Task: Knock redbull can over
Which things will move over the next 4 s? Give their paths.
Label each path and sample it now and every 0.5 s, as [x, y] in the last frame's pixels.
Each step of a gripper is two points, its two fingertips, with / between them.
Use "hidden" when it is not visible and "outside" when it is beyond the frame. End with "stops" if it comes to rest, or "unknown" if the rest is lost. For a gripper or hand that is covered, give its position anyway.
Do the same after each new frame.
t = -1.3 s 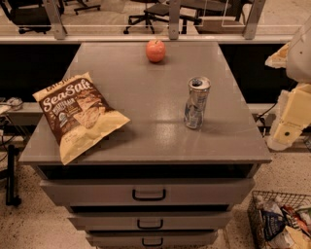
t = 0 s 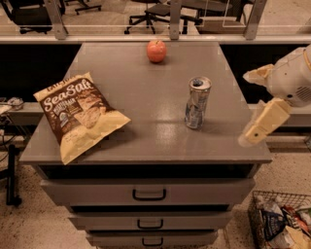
silver Red Bull can: [196, 103] [196, 103] [196, 103] [195, 102] [186, 98] [172, 94] [168, 93] stops
robot gripper: [244, 76]/[242, 143] [227, 77]/[221, 136] [210, 77]/[201, 130] [197, 74]/[185, 123] [183, 68]/[170, 114] [169, 62]/[154, 104] [164, 59]/[148, 101] [189, 55]/[172, 100] [229, 47]/[209, 96]

